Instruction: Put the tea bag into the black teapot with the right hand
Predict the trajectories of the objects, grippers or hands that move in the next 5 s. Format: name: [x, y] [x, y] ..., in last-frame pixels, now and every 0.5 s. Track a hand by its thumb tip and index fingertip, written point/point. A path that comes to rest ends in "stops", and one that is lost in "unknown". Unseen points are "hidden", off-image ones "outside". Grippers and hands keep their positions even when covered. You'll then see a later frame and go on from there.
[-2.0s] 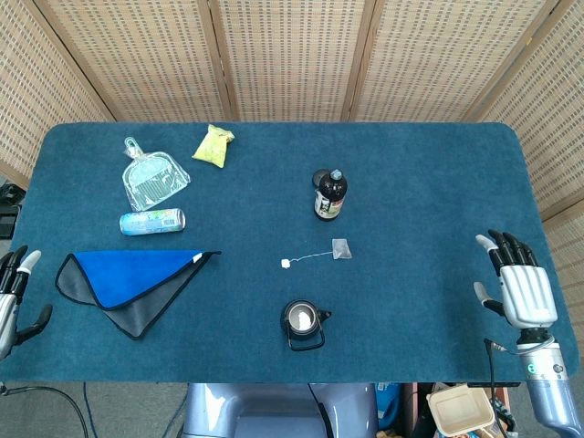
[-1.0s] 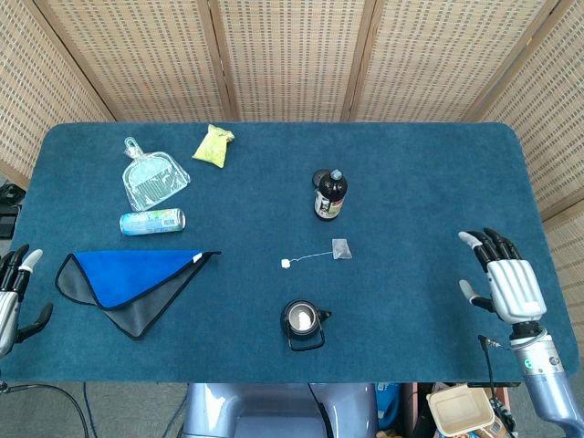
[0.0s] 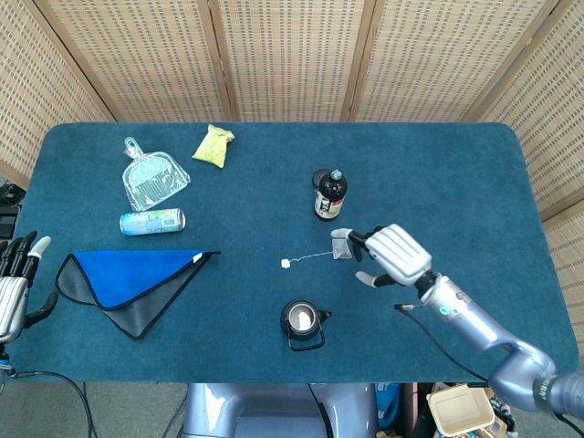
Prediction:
left robot hand: [56, 292]/[48, 238] [52, 285]/[46, 231] [55, 282]/[48, 229] [55, 284]/[49, 231] [53, 286]/[47, 233] [49, 289]/[43, 236] [49, 289]/[41, 237] stops
right robot hand: [358, 274]/[332, 234] [318, 274]/[295, 246] [305, 269]/[287, 250] [299, 268]/[283, 253] [295, 268]/[281, 253] [295, 269]/[281, 255] [294, 270]/[282, 259] [292, 271]/[283, 261] [292, 270]/[284, 262] stops

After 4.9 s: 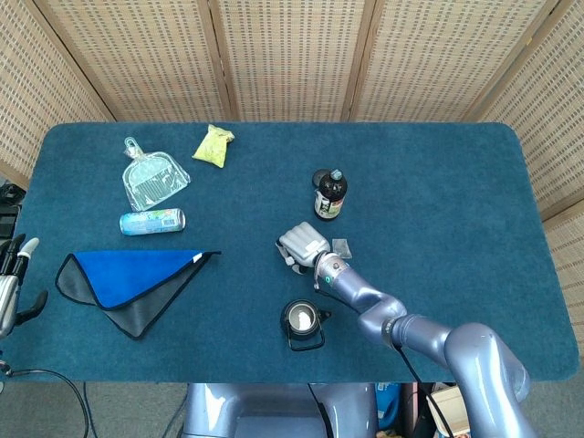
tea bag: [340, 249] [340, 249] [340, 249] [339, 249] [336, 250] [327, 255] [302, 275] [310, 276] [304, 284] [303, 302] [320, 309]
right robot hand: [293, 266]/[287, 259] [293, 266]/[288, 260] [295, 266]/[290, 260] [297, 264]/[293, 258] [304, 261]/[299, 254] [307, 261]/[302, 255] [306, 264]/[301, 258] [307, 270]/[302, 264] [312, 276]/[307, 270] [320, 285]/[316, 279] [322, 299]/[318, 293]

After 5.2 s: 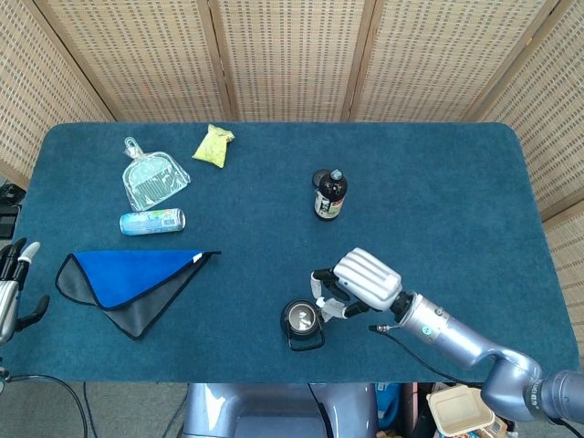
tea bag: [328, 311] [326, 308] [308, 313] [301, 319] stops
right robot hand: [322, 305]/[318, 298] [318, 305]/[314, 298] [314, 309]/[310, 303] [314, 315]/[309, 309] [322, 310]/[318, 304] [335, 300]/[328, 290] [344, 299]/[322, 272] [342, 298]/[316, 273] [339, 312]/[313, 307] [339, 326]/[316, 318] [334, 325]/[312, 317]

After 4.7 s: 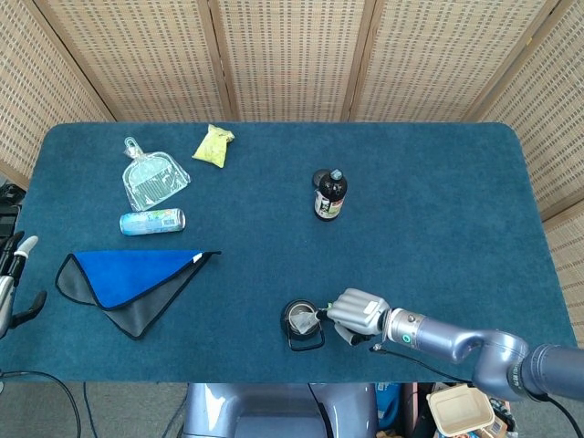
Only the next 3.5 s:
left robot hand: [45, 292]/[36, 237] [43, 294]/[35, 240] [42, 295]/[34, 241] [43, 295]/[34, 241] [45, 295]/[35, 242] [47, 295]/[36, 242] [49, 297]/[39, 244] [54, 302]/[44, 249]
right robot hand: [336, 326]/[314, 318] [332, 324]/[311, 316] [329, 322]/[308, 315] [327, 317]/[305, 310] [338, 295]/[314, 281] [372, 262]/[353, 229] [412, 259]/[406, 216] [441, 269]/[445, 222]

